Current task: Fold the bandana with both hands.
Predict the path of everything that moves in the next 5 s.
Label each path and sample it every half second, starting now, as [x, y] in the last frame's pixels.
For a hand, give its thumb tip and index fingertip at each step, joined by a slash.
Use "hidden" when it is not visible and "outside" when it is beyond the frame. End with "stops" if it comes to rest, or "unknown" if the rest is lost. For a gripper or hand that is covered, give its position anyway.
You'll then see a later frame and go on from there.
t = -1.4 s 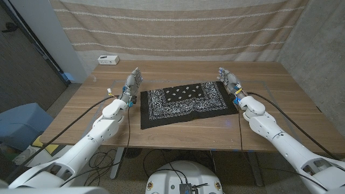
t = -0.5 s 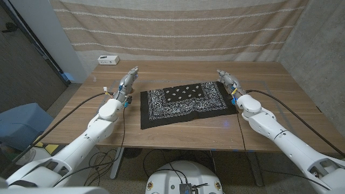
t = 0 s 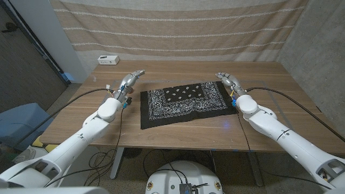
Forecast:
left robot hand: [141, 75]/[145, 71] [146, 81]/[148, 78] [151, 87]/[151, 85] [153, 92]/[151, 89] [152, 94]/[149, 91] [151, 95]/[149, 91] [151, 94]/[148, 91] [151, 94]/[149, 90] [151, 93]/[149, 90] [151, 92]/[150, 89] [153, 93]/[152, 90]
right robot hand: [221, 79]/[215, 74] [219, 80]/[218, 75] [217, 81]/[220, 77] [216, 83]/[222, 79] [216, 84]/[222, 80] [215, 85]/[221, 81] [216, 86]/[221, 82] [216, 86]/[220, 82] [217, 86]/[220, 82] [217, 85]/[220, 81] [213, 81]/[216, 78]

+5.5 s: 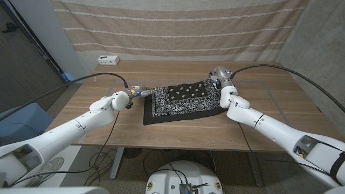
black paisley bandana: [186, 101] [185, 101] [183, 101] [180, 100] [177, 100] [172, 101] [170, 102] [168, 104] [167, 106] [165, 107] [164, 108]
left robot hand: [153, 92]/[151, 89] [153, 93]/[153, 89] [153, 93]/[153, 89] [153, 93]/[153, 89] [153, 93]/[153, 90] [153, 94]/[153, 91] [153, 94]/[153, 91] [153, 95]/[154, 91] [152, 95]/[153, 91] [150, 93]/[149, 90] [147, 84]/[143, 82]
right robot hand: [210, 77]/[211, 74] [204, 73]/[206, 71] [196, 69]/[198, 67] [189, 66]/[191, 63] [182, 62]/[184, 59] [173, 62]/[175, 59] [164, 65]/[166, 63] [156, 71]/[157, 68] [152, 77]/[153, 74] [151, 83]/[152, 80] [151, 86]/[151, 83]

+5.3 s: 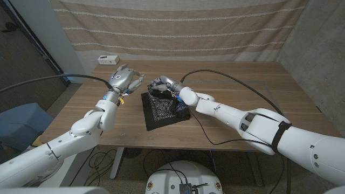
left robot hand: [145, 76]/[140, 74] [143, 73]/[138, 71] [141, 71]/[136, 67] [145, 73]/[141, 71] [146, 77]/[144, 74] [144, 80]/[145, 77] [144, 82]/[146, 79] [146, 82]/[147, 78] stops
right robot hand: [151, 88]/[151, 84] [155, 91]/[154, 88] [158, 94]/[156, 91] [164, 87]/[163, 79] [171, 84]/[172, 76] [179, 88]/[180, 80] [185, 93]/[186, 85] [187, 98]/[188, 88] [189, 102]/[191, 91] [190, 106]/[190, 94] [186, 108]/[186, 96]

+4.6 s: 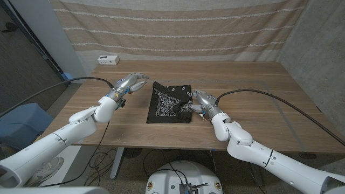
right robot hand: [190, 107]/[190, 95] [185, 108]/[185, 97] [182, 110]/[180, 99] [180, 106]/[178, 100] [177, 100]/[174, 97] [169, 99]/[164, 97] [156, 107]/[153, 103] [152, 115]/[149, 99] [152, 120]/[154, 103] [154, 113]/[156, 101] [156, 106]/[158, 99]

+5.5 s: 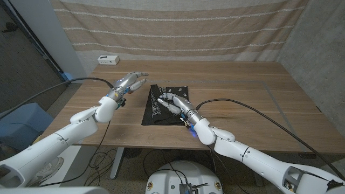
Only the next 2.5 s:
left robot hand: [147, 80]/[148, 74] [146, 76]/[146, 71] [143, 75]/[142, 68] [138, 74]/[136, 64] [136, 75]/[132, 64] [134, 76]/[129, 65]
right robot hand: [158, 100]/[160, 96] [164, 93]/[165, 88] [172, 86]/[172, 82] [180, 79]/[180, 76] [190, 77]/[189, 71] [198, 77]/[196, 68]

